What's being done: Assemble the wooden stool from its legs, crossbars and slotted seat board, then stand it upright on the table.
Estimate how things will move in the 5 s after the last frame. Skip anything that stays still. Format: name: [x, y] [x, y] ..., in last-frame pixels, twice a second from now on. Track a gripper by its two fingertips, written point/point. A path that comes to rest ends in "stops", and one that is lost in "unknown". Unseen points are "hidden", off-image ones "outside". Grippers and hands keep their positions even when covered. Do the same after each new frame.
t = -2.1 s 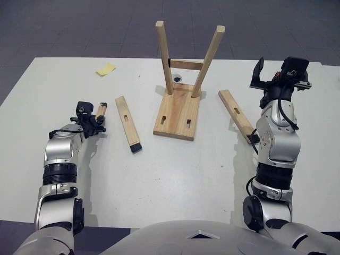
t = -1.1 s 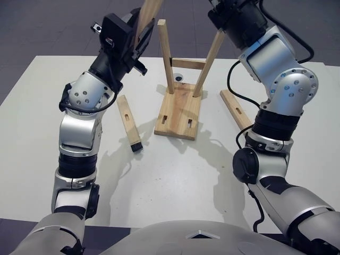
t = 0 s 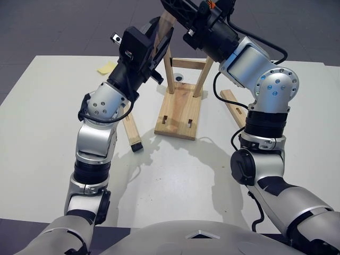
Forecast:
short wooden crossbar: [166, 23] [169, 25] [173, 31] [204, 54] [242, 80] [254, 95] [253, 96] [254, 96] [253, 97] [251, 101] [249, 103]
left gripper: [159, 17]/[173, 28] [163, 19]/[177, 29] [162, 23]/[181, 38] [128, 26]/[157, 34] [87, 30]/[126, 27] [74, 27]/[118, 18] [78, 23]/[123, 15] [82, 23]/[127, 15] [86, 22]/[131, 16] [93, 23]/[138, 19] [91, 23]/[136, 18]
right gripper: [159, 0]/[171, 0] [165, 0]/[175, 0] [166, 9]/[177, 9] [200, 35]/[210, 35] [242, 66]/[252, 65] [255, 82]/[265, 80] [256, 82]/[265, 81] [256, 83]/[266, 82] [254, 86]/[264, 84] [254, 89]/[265, 88] [250, 92]/[266, 96]

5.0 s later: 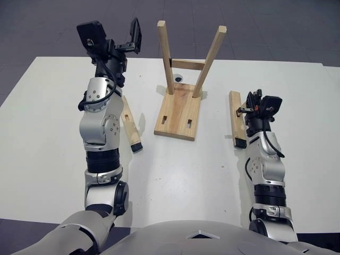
left gripper: [91, 23]/[136, 18] [90, 23]/[135, 18] [89, 25]/[134, 20] [89, 25]/[133, 20] [89, 26]/[133, 21] [87, 27]/[131, 22] [87, 28]/[131, 22] [88, 29]/[132, 23] [90, 32]/[133, 27] [91, 34]/[133, 30] [90, 36]/[131, 31]
right gripper: [250, 92]/[266, 96] [243, 106]/[262, 108] [236, 111]/[256, 114] [244, 91]/[273, 95] [255, 63]/[295, 69] [266, 39]/[313, 49] [269, 30]/[318, 41] [270, 25]/[320, 36] [264, 37]/[311, 47] [256, 57]/[298, 65] [247, 86]/[283, 91]

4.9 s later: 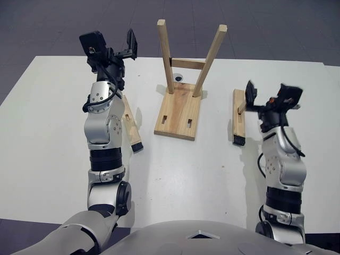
short wooden crossbar: [246, 101] [248, 102] [249, 102] [272, 83] [295, 41] [272, 12] [254, 28] [235, 44] [226, 51] [199, 51] [168, 74]
slotted wooden leg: [239, 117] [239, 117] [239, 117] [255, 96] [261, 50] [223, 26] [210, 34] [197, 43] [191, 49] [165, 46] [140, 76]
left gripper: [90, 34]/[131, 29] [92, 45]/[130, 40] [94, 54]/[129, 50] [92, 54]/[127, 51] [111, 32]/[142, 30] [156, 0]/[180, 0] [161, 0]/[180, 0] [165, 0]/[180, 0] [167, 5]/[179, 4] [143, 10]/[153, 5] [114, 47]/[124, 44]
right gripper: [250, 81]/[288, 86] [237, 107]/[265, 110] [232, 123]/[250, 123] [249, 106]/[263, 107] [252, 68]/[271, 66] [217, 47]/[240, 34] [210, 60]/[231, 47] [203, 73]/[222, 59] [199, 80]/[216, 65] [196, 104]/[218, 78] [192, 145]/[209, 126]

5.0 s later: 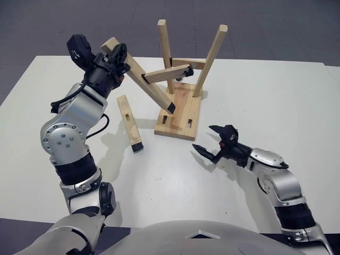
wooden stool seat with two legs: [183, 95] [183, 95] [183, 95] [183, 95] [184, 95] [185, 96] [187, 96] [190, 96] [194, 96] stops
short wooden crossbar: [168, 74] [168, 79] [168, 84] [167, 88] [171, 92] [175, 98] [180, 101] [183, 105] [191, 107] stops
slotted wooden leg: [140, 76] [140, 80] [141, 84] [140, 87] [144, 89] [148, 92] [153, 93] [157, 94] [164, 95] stops
left gripper: [114, 47]/[124, 44] [116, 52]/[127, 49] [118, 56]/[129, 53] [118, 60]/[130, 57] [124, 62]/[136, 59] [128, 67]/[141, 65] [137, 69]/[150, 67] [144, 73]/[157, 71] [158, 91]/[174, 90] [136, 102]/[159, 102] [104, 111]/[134, 111]
right gripper: [192, 145]/[209, 126] [189, 141]/[207, 126] [186, 137]/[205, 126] [184, 132]/[205, 125] [189, 120]/[211, 115] [198, 118]/[224, 116] [195, 115]/[222, 114] [193, 115]/[220, 113] [192, 112]/[219, 110] stops

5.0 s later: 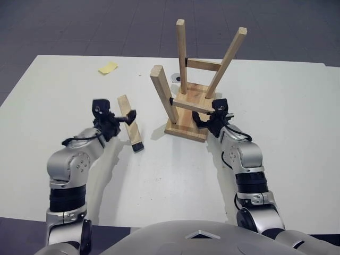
slotted wooden leg: [130, 124] [125, 122] [121, 120] [117, 118] hidden hidden [224, 13] [224, 18] [223, 22] [233, 46] [244, 70]
left gripper: [104, 111]/[134, 111] [106, 114]/[130, 114] [108, 117]/[126, 117] [110, 120]/[122, 119] outside outside [211, 5]/[225, 33] [210, 11]/[223, 37] [208, 17]/[221, 42] [184, 48]/[202, 69] [160, 79]/[183, 95]
right gripper: [194, 112]/[221, 110] [197, 112]/[225, 111] [201, 113]/[229, 112] [213, 107]/[242, 108] [259, 45]/[280, 55] outside outside outside outside outside outside

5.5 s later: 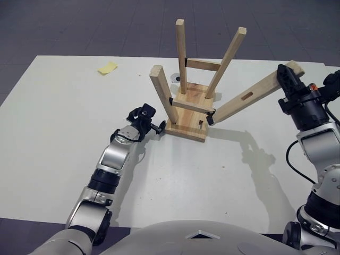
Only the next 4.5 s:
wooden stool seat with two legs: [195, 96] [199, 95] [201, 94] [202, 93] [201, 93] [199, 94] [196, 93] stops
short wooden crossbar: [192, 107] [202, 106] [208, 106] [213, 105] [213, 105] [213, 104] [211, 103] stops
slotted wooden leg: [165, 95] [174, 97] [181, 98] [186, 99] [187, 99] [188, 100] [186, 98] stops
slotted wooden leg: [254, 94] [249, 100] [253, 100] [258, 98] [256, 97] [253, 97] [249, 94] [247, 90] stops
left gripper: [137, 110]/[164, 122] [144, 112]/[173, 123] [148, 107]/[177, 116] [151, 101]/[181, 105] [149, 89]/[181, 90] [146, 79]/[181, 79] [143, 74]/[178, 74] [140, 68]/[177, 68] [139, 62]/[178, 62] [135, 52]/[175, 51]
right gripper: [280, 65]/[292, 69] [274, 75]/[285, 77] [278, 75]/[288, 78] [283, 74]/[294, 78] [278, 73]/[289, 77] [273, 73]/[285, 77] [268, 69]/[280, 74] [264, 62]/[276, 67] [261, 62]/[274, 67] [258, 62]/[273, 68]

